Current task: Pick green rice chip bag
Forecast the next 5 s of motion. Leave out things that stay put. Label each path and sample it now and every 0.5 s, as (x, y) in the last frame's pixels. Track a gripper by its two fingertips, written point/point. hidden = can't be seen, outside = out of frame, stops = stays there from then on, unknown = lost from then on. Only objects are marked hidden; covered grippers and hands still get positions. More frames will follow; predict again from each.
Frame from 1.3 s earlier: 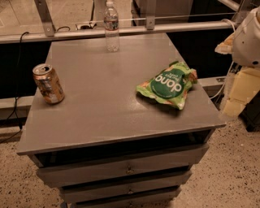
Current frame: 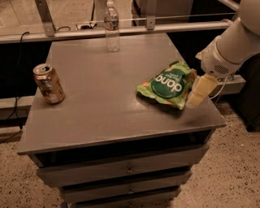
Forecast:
green rice chip bag: (169, 85) (168, 85) (165, 79) (159, 79) (159, 81) (161, 82) stops
robot gripper: (189, 106)/(197, 56) (183, 99)/(194, 60) (180, 87)/(188, 67) (181, 78)/(185, 70) (185, 68)/(186, 65) (188, 58)/(188, 56) (186, 48)/(186, 46) (186, 56)/(185, 53) (180, 67)/(184, 57) (173, 78)/(184, 58) (168, 87)/(189, 54)

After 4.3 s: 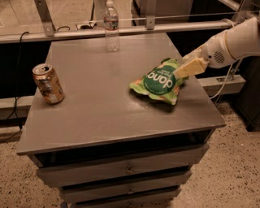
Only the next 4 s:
green rice chip bag: (161, 82) (161, 82) (161, 82) (153, 83) (144, 83) (149, 79) (150, 73) (151, 66) (151, 61)
robot gripper: (174, 76)/(183, 59) (169, 84)/(187, 55) (168, 88)/(186, 58) (165, 86)/(177, 67) (165, 82)/(169, 74) (169, 74)/(171, 67) (171, 65)/(173, 58) (172, 57)/(174, 50) (173, 51)/(175, 43)

